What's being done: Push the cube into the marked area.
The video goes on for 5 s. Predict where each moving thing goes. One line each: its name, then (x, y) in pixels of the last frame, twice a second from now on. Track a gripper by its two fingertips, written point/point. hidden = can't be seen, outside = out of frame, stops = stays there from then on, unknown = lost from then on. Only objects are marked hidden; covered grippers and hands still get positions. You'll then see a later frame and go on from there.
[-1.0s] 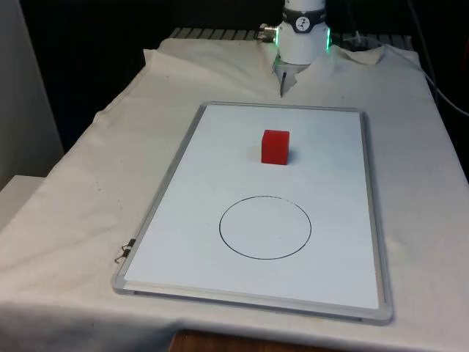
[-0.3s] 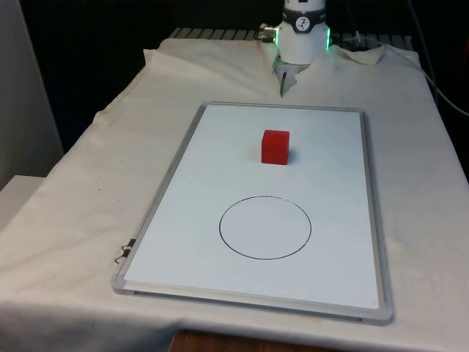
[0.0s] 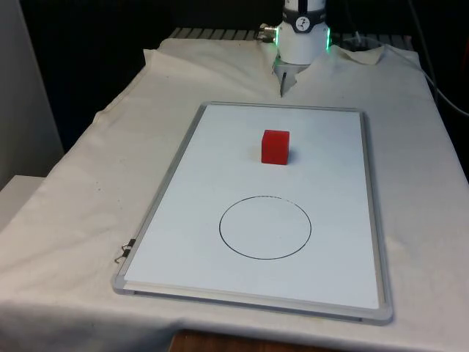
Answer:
red cube: (276, 147) (276, 147) (276, 147) (276, 147) (276, 147) (276, 147) (276, 148) (277, 152) (278, 157) (281, 162) (286, 169)
black robot gripper: (300, 11)/(305, 11) (298, 32)/(303, 32) (291, 59)/(295, 59) (287, 84)/(291, 84) (284, 109)/(288, 109) (280, 129)/(283, 129) (274, 138)/(278, 138) (271, 144)/(275, 144) (268, 149)/(272, 149) (269, 152)/(273, 152) (278, 154)/(282, 154)

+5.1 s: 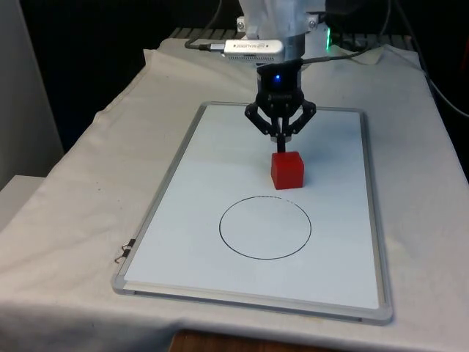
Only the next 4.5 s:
red cube: (287, 170) (294, 180) (292, 195) (289, 208) (281, 213) stops
black robot gripper: (279, 154)/(284, 154) (297, 169)/(301, 169) (306, 192)/(310, 191) (310, 206)/(314, 205) (305, 210)/(309, 209) (309, 177)/(313, 176) (303, 159)/(308, 158) (297, 141)/(301, 140) (280, 134)/(285, 133) (277, 130)/(281, 130)

